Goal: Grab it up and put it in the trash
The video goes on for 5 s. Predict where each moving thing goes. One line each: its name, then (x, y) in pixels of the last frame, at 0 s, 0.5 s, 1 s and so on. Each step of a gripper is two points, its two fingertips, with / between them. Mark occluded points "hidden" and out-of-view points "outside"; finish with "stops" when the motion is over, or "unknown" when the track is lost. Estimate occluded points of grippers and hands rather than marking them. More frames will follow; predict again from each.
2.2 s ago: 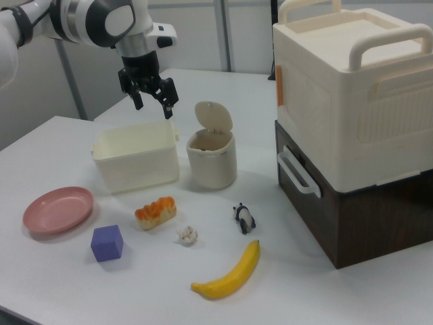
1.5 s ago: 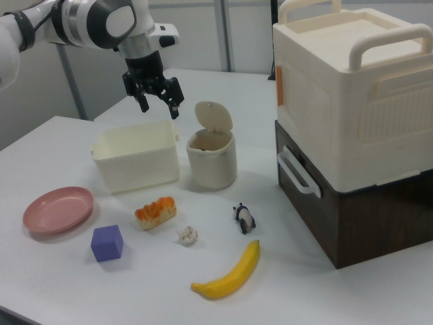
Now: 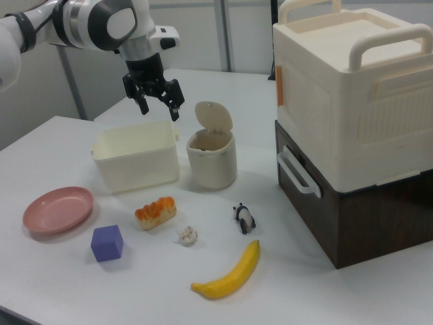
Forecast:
gripper: (175, 119)/(147, 113) (175, 119)/(147, 113) (175, 119)/(148, 114) (175, 119)/(148, 114) (173, 132)/(153, 128) (197, 169)/(170, 165) (198, 196)/(168, 192) (204, 215)/(174, 212) (202, 224)/(173, 221) (200, 227)/(171, 225) (196, 228)/(167, 226)

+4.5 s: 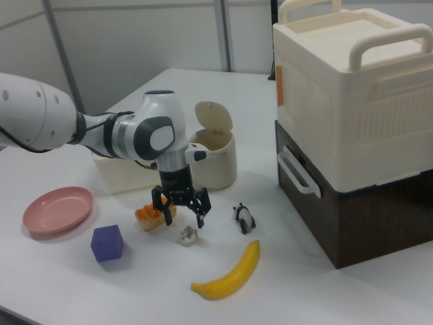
crumpled white paper ball: (187, 236) (187, 236) (187, 236) (187, 236) (188, 235) (189, 235) (191, 234) (194, 199) (198, 155) (200, 131) hidden
gripper: (201, 227)/(171, 224) (196, 228)/(167, 226) (198, 233)/(169, 230) (202, 236)/(172, 234) (202, 235)/(176, 233) (196, 238)/(183, 237) (192, 236)/(189, 236) (200, 209)/(196, 209) (200, 152)/(197, 152) (204, 130)/(201, 130) (213, 137)/(208, 136)

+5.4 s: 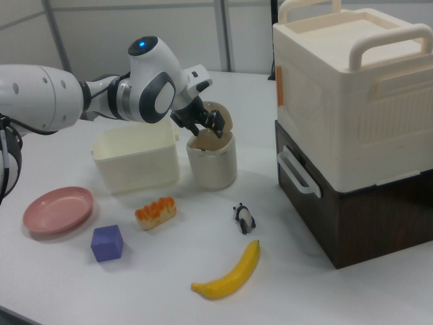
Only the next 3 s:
gripper: (219, 135)/(199, 134) (216, 128)/(189, 126) (194, 127)/(164, 125) (177, 111)/(147, 106) (175, 112)/(147, 104) (166, 116)/(138, 108) (162, 120)/(135, 112)

